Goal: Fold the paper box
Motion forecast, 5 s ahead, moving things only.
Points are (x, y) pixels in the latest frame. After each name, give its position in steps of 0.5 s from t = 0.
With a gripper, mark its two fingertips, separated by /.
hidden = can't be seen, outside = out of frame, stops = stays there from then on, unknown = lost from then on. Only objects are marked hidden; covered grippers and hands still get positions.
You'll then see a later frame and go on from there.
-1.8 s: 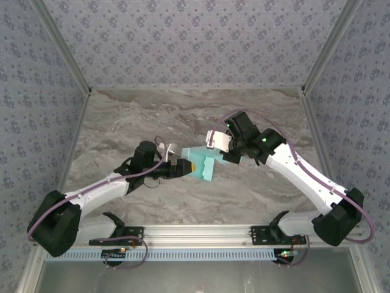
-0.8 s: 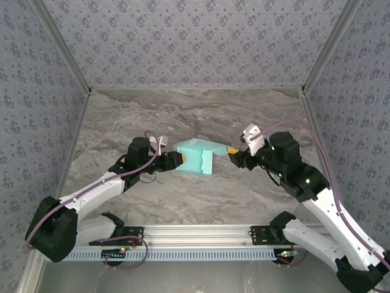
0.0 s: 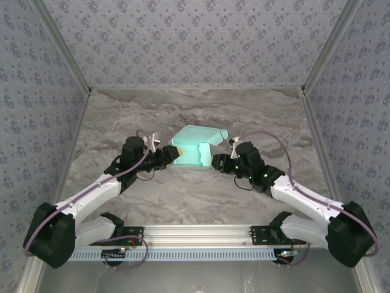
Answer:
mint green paper box: (195, 146) (192, 145) (189, 144) (188, 145) (188, 146) (188, 146) (187, 145) (187, 145) (192, 142) (194, 137) (195, 133)
robot's left gripper: (177, 157)/(182, 153) (178, 157)/(182, 152) (177, 159)/(181, 154) (177, 161)/(181, 157) (175, 164)/(180, 160) (175, 164)/(180, 160) (175, 163)/(180, 159) (174, 163)/(180, 159) (178, 160)/(183, 157) (179, 149)/(185, 146) (180, 149)/(184, 146)
robot's right gripper: (212, 159)/(217, 160) (205, 152)/(209, 153) (198, 153)/(203, 153) (196, 156)/(203, 155) (196, 155)/(204, 154) (195, 156)/(202, 155) (195, 156)/(199, 155) (196, 154)/(199, 154) (198, 155)/(206, 153) (212, 147)/(221, 147) (208, 144)/(215, 144)

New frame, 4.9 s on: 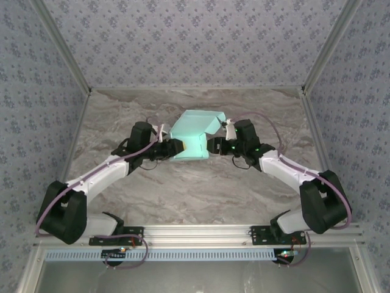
mint green paper box: (195, 134) (196, 131) (197, 128) (198, 125) (198, 123) (198, 125) (200, 126) (201, 123) (203, 120) (202, 123) (199, 131)
robot's left gripper: (180, 151)/(185, 148) (184, 144)/(187, 140) (188, 142)/(190, 138) (190, 138)/(192, 133) (190, 137)/(192, 132) (189, 139)/(191, 135) (190, 140)/(193, 136) (192, 137)/(194, 133) (194, 137)/(196, 132) (193, 140)/(195, 135) (188, 146)/(192, 142)
robot's right gripper: (207, 144)/(214, 144) (213, 142)/(217, 145) (212, 135)/(214, 139) (209, 133)/(209, 137) (209, 132)/(209, 135) (205, 136)/(207, 140) (217, 128)/(218, 134) (218, 125)/(218, 131) (217, 123)/(216, 129) (213, 128)/(214, 133) (217, 140)/(222, 145)

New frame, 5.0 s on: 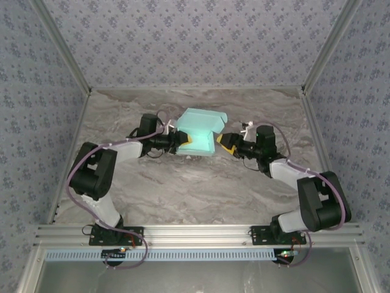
mint green paper box: (199, 131) (197, 136) (195, 140) (193, 144) (190, 144) (186, 143) (188, 146) (188, 151) (187, 150) (190, 156) (191, 156)
robot's left gripper: (188, 146)/(192, 141) (185, 155)/(192, 146) (168, 167)/(182, 157) (159, 148)/(173, 144) (163, 140)/(172, 139) (167, 138)/(171, 138) (170, 141)/(175, 141) (173, 149)/(178, 148) (172, 152)/(177, 151) (172, 152)/(177, 152) (170, 152)/(180, 151)
robot's right gripper: (217, 139)/(222, 145) (226, 143)/(236, 143) (216, 146)/(226, 141) (210, 135)/(217, 131) (205, 134)/(209, 133) (203, 134)/(205, 134) (204, 138)/(205, 138) (205, 144)/(207, 144) (200, 140)/(203, 140) (205, 152)/(212, 152) (215, 150)/(227, 151)

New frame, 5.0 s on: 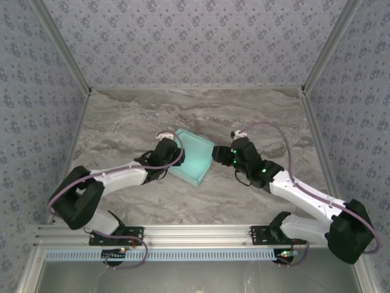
mint green paper box: (191, 156) (190, 158) (190, 161) (189, 162) (188, 162) (190, 165) (192, 168) (195, 171) (195, 174) (193, 175) (192, 176)
robot's left gripper: (170, 152)/(181, 151) (154, 131)/(168, 128) (164, 134)/(176, 121) (172, 139)/(181, 127) (175, 146)/(184, 134) (178, 152)/(184, 143) (178, 159)/(184, 153) (173, 165)/(179, 160) (173, 164)/(179, 159) (170, 164)/(178, 158) (168, 164)/(178, 159)
robot's right gripper: (215, 149)/(227, 151) (222, 155)/(231, 146) (217, 165)/(217, 149) (210, 166)/(209, 150) (207, 162)/(206, 147) (206, 167)/(204, 154) (210, 176)/(206, 163) (221, 169)/(218, 153) (214, 155)/(221, 141) (208, 164)/(215, 151) (207, 162)/(211, 148)

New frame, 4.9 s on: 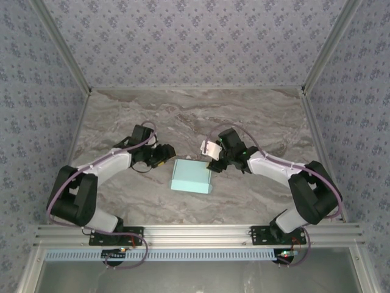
mint green paper box: (192, 176) (194, 174) (195, 171) (197, 169) (196, 168) (195, 165) (194, 161) (192, 159) (193, 155) (198, 157) (200, 157)
robot's left gripper: (166, 161)/(175, 156) (164, 177)/(174, 174) (170, 173)/(177, 171) (176, 171)/(182, 167) (176, 170)/(180, 165) (176, 165)/(178, 163) (174, 163)/(176, 161) (173, 164)/(175, 161) (157, 151)/(168, 147) (184, 156)/(194, 178) (187, 152)/(192, 167)
robot's right gripper: (208, 164)/(213, 150) (203, 175)/(205, 160) (211, 158)/(217, 143) (215, 155)/(226, 157) (211, 159)/(219, 169) (205, 153)/(212, 164) (205, 153)/(212, 164) (199, 152)/(205, 161) (202, 148)/(206, 155) (208, 151)/(211, 159) (210, 153)/(213, 161)

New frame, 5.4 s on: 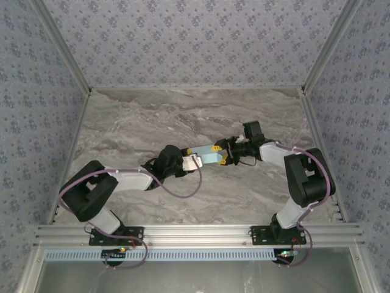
mint green paper box: (202, 156) (206, 158) (202, 162) (198, 164) (196, 165) (196, 165) (195, 165) (193, 164) (193, 165) (195, 164) (197, 163)
robot's left gripper: (191, 153)/(194, 163) (194, 155)/(197, 164) (197, 160)/(198, 168) (185, 164)/(186, 173) (184, 157)/(186, 171) (170, 139)/(185, 154) (160, 164)/(177, 166) (169, 159)/(178, 160) (173, 157)/(176, 158) stops
robot's right gripper: (211, 150)/(214, 159) (215, 149)/(220, 162) (229, 150)/(240, 157) (232, 153)/(245, 149) (217, 172)/(223, 158) (216, 162)/(222, 152) (212, 155)/(217, 149) (209, 153)/(211, 151) (210, 155)/(211, 154) (211, 152)/(213, 151) (209, 150)/(213, 149)

